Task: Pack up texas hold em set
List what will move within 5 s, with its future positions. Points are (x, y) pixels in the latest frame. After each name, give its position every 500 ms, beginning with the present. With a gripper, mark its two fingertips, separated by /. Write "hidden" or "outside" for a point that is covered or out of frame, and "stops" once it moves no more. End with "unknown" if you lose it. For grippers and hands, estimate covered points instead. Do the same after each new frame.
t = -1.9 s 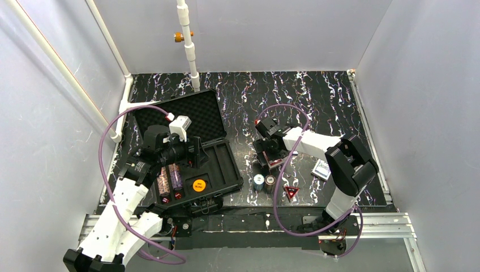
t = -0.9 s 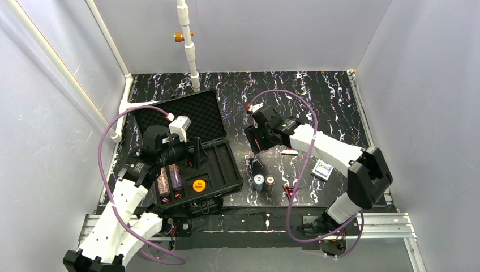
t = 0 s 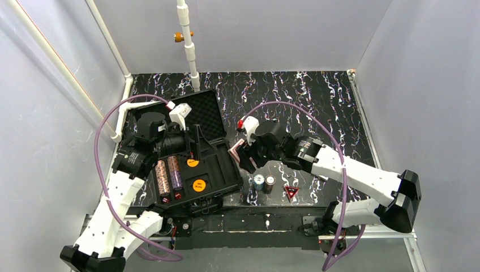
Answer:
red playing card deck: (239, 152) (233, 160) (228, 167) (224, 170) (223, 169) (225, 165) (225, 156) (221, 148) (216, 143) (213, 143) (211, 144)
robot's left gripper: (204, 147)/(216, 151) (213, 151)/(221, 151) (221, 156)/(227, 156) (223, 160)/(228, 160) (227, 163)/(228, 163) (226, 160)/(227, 160) (221, 149)/(222, 148) (214, 141)/(215, 141) (207, 141)/(208, 140) (203, 142)/(204, 141) (203, 143)/(204, 142)
robot's right gripper: (240, 165)/(252, 152) (235, 175)/(244, 160) (232, 182)/(240, 165) (230, 182)/(238, 165) (229, 182)/(237, 164) (226, 176)/(240, 156) (238, 160)/(258, 154) (237, 154)/(250, 157) (233, 150)/(241, 156) (227, 149)/(234, 153) (222, 145)/(226, 147)

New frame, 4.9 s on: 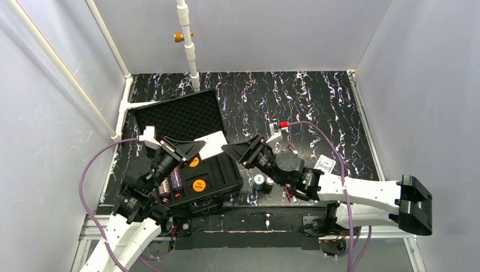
red playing card deck: (211, 144) (210, 144) (210, 146) (210, 147) (211, 147) (204, 150) (197, 153) (191, 156) stops
robot's left gripper: (203, 143)/(204, 142) (203, 143)/(203, 142) (201, 143)/(202, 141) (198, 150)/(205, 142) (149, 155)/(170, 148) (138, 167)/(162, 161) stops
robot's right gripper: (223, 145)/(228, 148) (221, 144)/(223, 146) (220, 144)/(222, 145) (221, 142)/(223, 143) (224, 144)/(226, 145) (214, 153)/(216, 155) (201, 153)/(204, 154) (199, 151)/(201, 152) (197, 152)/(200, 154) (192, 154)/(204, 159) (199, 158)/(213, 158)

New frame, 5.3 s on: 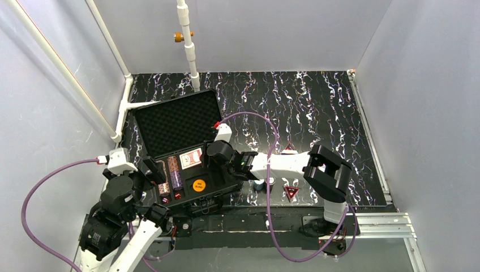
robot's left gripper: (137, 166)/(161, 161) (137, 166)/(162, 161) (137, 166)/(162, 161) (138, 166)/(162, 162) (137, 167)/(162, 162) (137, 167)/(162, 162) (138, 166)/(162, 162) (140, 165)/(165, 161) (156, 160)/(180, 160) stops
robot's right gripper: (201, 157)/(212, 156) (201, 154)/(207, 152) (200, 154)/(202, 153) (201, 153)/(203, 153) (196, 154)/(202, 152) (188, 160)/(193, 157) (186, 160)/(195, 155) (193, 147)/(213, 135) (228, 152)/(250, 142) (254, 148)/(278, 141) (280, 137)/(303, 137)

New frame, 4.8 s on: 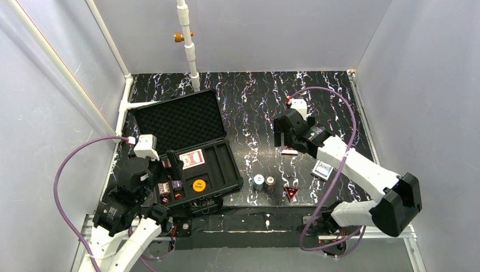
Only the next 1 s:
robot's right gripper: (281, 138)/(304, 138) (290, 147)/(311, 148) (311, 144)/(332, 153)

